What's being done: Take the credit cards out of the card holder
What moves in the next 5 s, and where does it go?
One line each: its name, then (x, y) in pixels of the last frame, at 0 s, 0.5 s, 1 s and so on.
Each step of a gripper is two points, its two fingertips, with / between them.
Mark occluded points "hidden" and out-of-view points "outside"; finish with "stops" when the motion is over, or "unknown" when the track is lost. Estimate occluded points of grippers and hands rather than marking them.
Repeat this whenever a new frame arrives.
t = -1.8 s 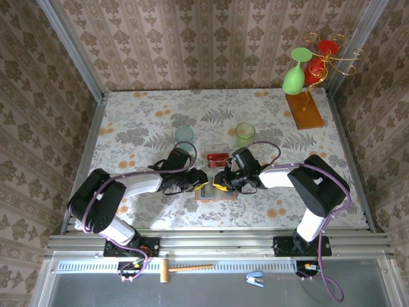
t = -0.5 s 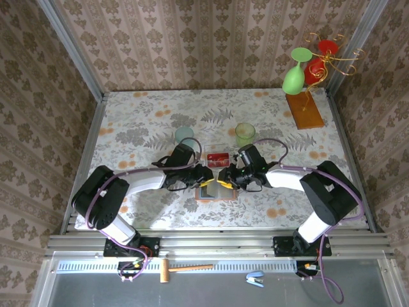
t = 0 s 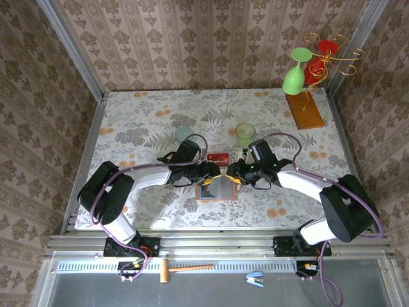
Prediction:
robot's left gripper: (214, 179)/(221, 175) (219, 179)/(226, 174) (224, 181)/(232, 176) (225, 182)/(233, 178) (224, 179)/(232, 174) (217, 180)/(225, 174) (205, 184)/(212, 178) (204, 185)/(208, 182) (204, 186)/(206, 184) stops
robot's right gripper: (227, 174)/(231, 177) (234, 172)/(238, 175) (238, 173)/(242, 176) (239, 175)/(243, 178) (237, 174)/(241, 177) (227, 175)/(231, 178) (214, 179)/(219, 182) (210, 180)/(214, 182) (211, 183)/(214, 185) stops

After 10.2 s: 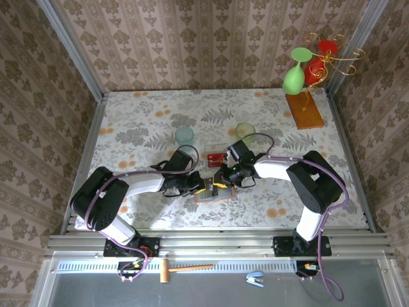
black credit card: (212, 187) (215, 185) (219, 186) (220, 186) (220, 187) (219, 187) (218, 187) (218, 187) (219, 184) (219, 170) (218, 157)
robot's left gripper: (204, 188)/(205, 188) (204, 188)/(205, 188) (204, 188)/(205, 188) (204, 188)/(205, 188) (204, 188)/(205, 188) (204, 188)/(205, 188) (204, 188)/(205, 188) (204, 189)/(205, 188) (203, 185)/(204, 185) (197, 179)/(198, 178) (191, 181)/(193, 180)
robot's right gripper: (214, 183)/(216, 184) (218, 181)/(219, 182) (223, 181)/(224, 182) (222, 182)/(224, 182) (222, 182)/(224, 182) (218, 183)/(221, 183) (218, 183)/(220, 183) (218, 184)/(220, 184) (221, 181)/(221, 181) (222, 165)/(222, 165) (222, 151)/(222, 151)

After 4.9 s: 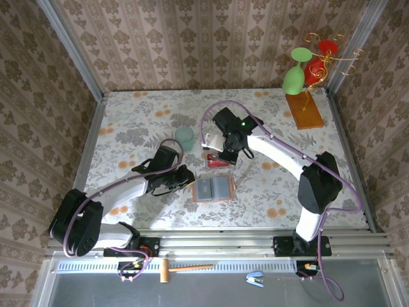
black credit card: (219, 158) (218, 153) (217, 149) (218, 151) stops
robot's left gripper: (193, 181)/(194, 180) (188, 183)/(189, 182) (185, 183)/(187, 182) (183, 186)/(185, 185) (183, 186)/(185, 185) (184, 185)/(186, 184) (188, 184)/(190, 183) (191, 182)/(193, 181) (195, 185)/(196, 184) (195, 188)/(196, 187) (194, 190)/(195, 190)
robot's right gripper: (223, 156)/(223, 156) (219, 141)/(219, 141) (218, 143)/(218, 143) (219, 151)/(219, 151) (218, 154)/(218, 151) (218, 145)/(219, 139) (212, 151)/(216, 146) (210, 162)/(213, 161) (212, 173)/(215, 174) (209, 180)/(213, 180) (208, 185)/(212, 185)

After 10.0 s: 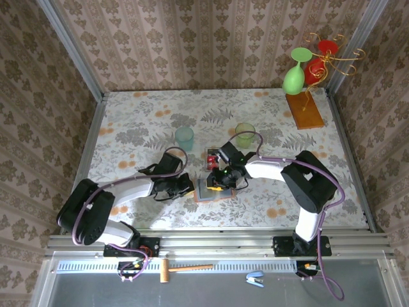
robot's left gripper: (193, 190)/(193, 190) (195, 183)/(199, 181) (195, 187)/(202, 183) (195, 187)/(202, 182) (199, 182)/(206, 177) (200, 186)/(207, 181) (203, 184)/(207, 181) (204, 184)/(209, 180) (211, 175)/(217, 171) (223, 177)/(230, 172) (226, 182)/(233, 177)
robot's right gripper: (209, 186)/(213, 187) (208, 184)/(211, 185) (210, 183)/(213, 184) (212, 184)/(215, 185) (212, 184)/(215, 185) (212, 184)/(215, 185) (212, 184)/(215, 185) (215, 182)/(220, 183) (226, 177)/(231, 179) (237, 173)/(243, 175) (237, 177)/(243, 179)

